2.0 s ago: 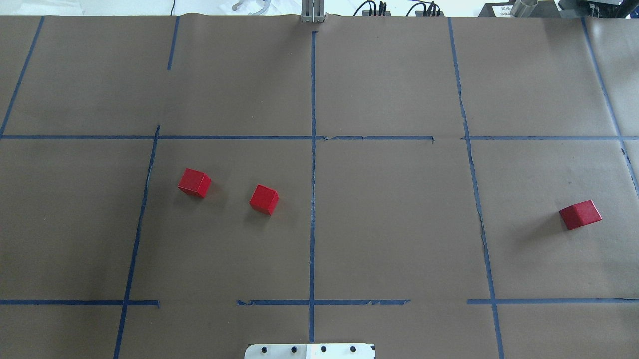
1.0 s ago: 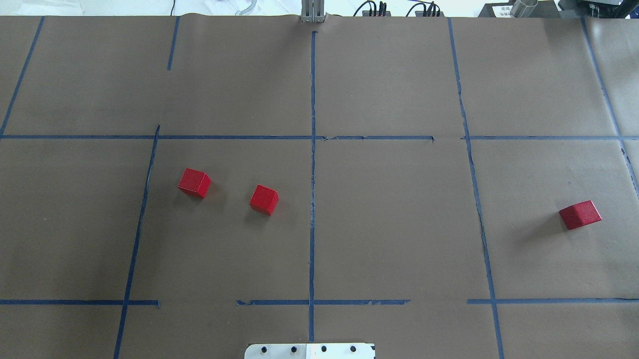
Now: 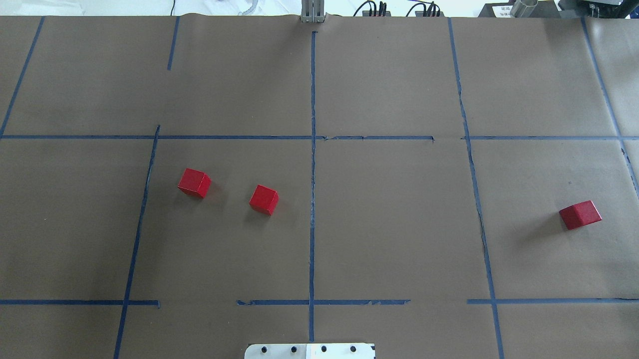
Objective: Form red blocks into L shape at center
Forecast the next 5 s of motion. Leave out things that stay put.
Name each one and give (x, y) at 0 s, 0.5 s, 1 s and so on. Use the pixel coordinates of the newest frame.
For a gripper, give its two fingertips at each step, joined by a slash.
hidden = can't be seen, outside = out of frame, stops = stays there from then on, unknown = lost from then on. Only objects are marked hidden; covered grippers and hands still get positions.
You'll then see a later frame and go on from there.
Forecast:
red block: (580, 214) (580, 214) (580, 214) (580, 214) (580, 214) (561, 205) (541, 196) (424, 195) (355, 203) (322, 205) (317, 206)
robot's right gripper: outside (615, 203)/outside (578, 218)/(610, 207) (572, 220)/(604, 209) (567, 218)/(595, 208) (558, 212)/(576, 204) (490, 189)/(509, 183) (390, 196)/(412, 192) (323, 205)/(345, 204) (311, 203)/(333, 203) (307, 204)/(329, 205)

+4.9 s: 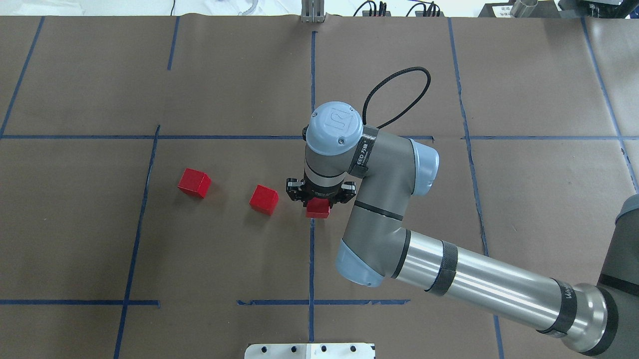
robot's left gripper: outside outside outside outside outside outside outside (2, 142)/(31, 153) (134, 167)/(163, 177) (215, 184)/(245, 197) (241, 196)/(274, 208)
robot's right gripper: (308, 203)/(330, 204) (306, 206)/(327, 207) (305, 210)/(327, 211) (304, 211)/(325, 211) (302, 210)/(324, 210) (292, 205)/(329, 206) (311, 179)/(352, 184) (361, 178)/(402, 186) (388, 182)/(429, 190) (396, 184)/(437, 191) (399, 183)/(440, 190)

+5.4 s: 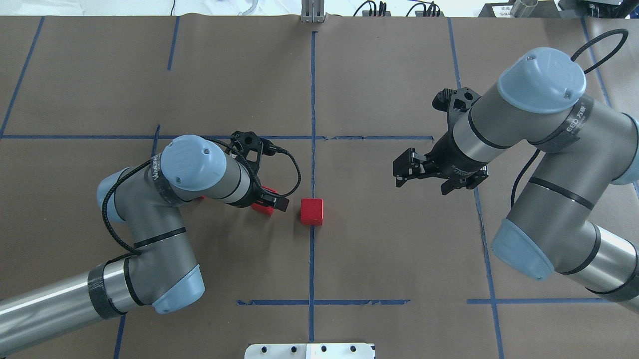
red block: (265, 199) (265, 199) (264, 194) (263, 188) (277, 180) (297, 178) (307, 184) (310, 189) stops
robot's left gripper: (250, 193)/(283, 204) (252, 190)/(282, 201) (258, 195)/(277, 202) (258, 179)/(278, 185) (279, 170)/(300, 173) (295, 171)/(316, 173) (302, 184)/(323, 186) (304, 189)/(325, 190) (305, 191)/(326, 192) stops

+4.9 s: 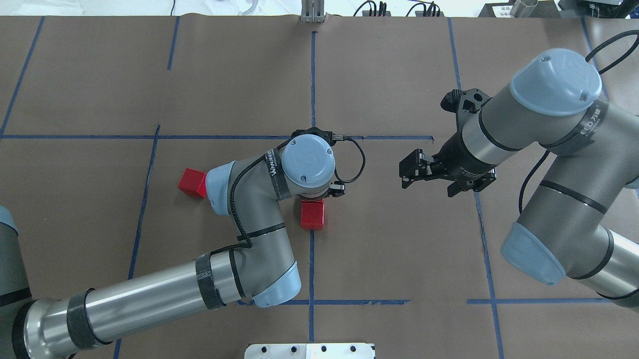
robot's left gripper: (306, 192)/(327, 194) (305, 194)/(329, 195) (301, 190)/(338, 192) (273, 164)/(311, 167) (215, 144)/(252, 151) (178, 154)/(211, 161) (174, 172)/(208, 174) (174, 180)/(209, 182) (182, 182)/(214, 184) (187, 185)/(214, 188) (186, 180)/(208, 183)
robot's right gripper: (405, 185)/(447, 192) (405, 184)/(447, 192) (406, 183)/(447, 191) (422, 176)/(464, 186) (436, 177)/(478, 187) stops

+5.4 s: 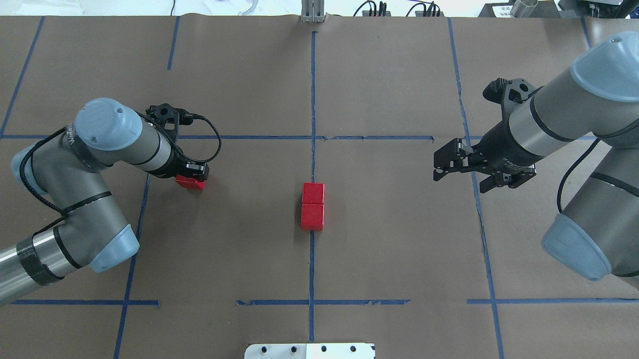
red block: (192, 177) (210, 168) (255, 157) (273, 169) (276, 177) (280, 194) (277, 198) (280, 197) (282, 195) (284, 193) (286, 192)
robot's left gripper: (186, 174)/(207, 176) (207, 157)/(229, 155) (248, 162)/(266, 148) (269, 177)/(280, 157) (273, 185)/(279, 164) (281, 203)/(285, 181) (278, 208)/(283, 187) (281, 207)/(285, 186) (282, 206)/(286, 185) (285, 202)/(288, 181) (288, 201)/(290, 180)

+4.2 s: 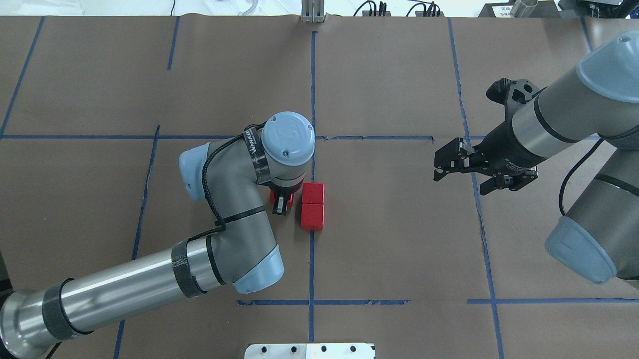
robot's left gripper: (284, 205)/(287, 184) (286, 202)/(289, 180) (288, 201)/(291, 180) (289, 200)/(292, 179) (292, 201)/(294, 180) (293, 205)/(296, 184) (294, 205)/(296, 184) (296, 207)/(298, 179) (297, 208)/(301, 172) (294, 199)/(301, 161) (245, 186)/(268, 150)
robot's right gripper: (436, 177)/(479, 190) (436, 177)/(479, 190) (436, 177)/(479, 190) (436, 178)/(479, 190) (436, 178)/(479, 190) (437, 178)/(479, 190) (436, 178)/(479, 190) (437, 178)/(479, 190) (437, 178)/(479, 190) (440, 177)/(482, 189) (469, 161)/(511, 173)

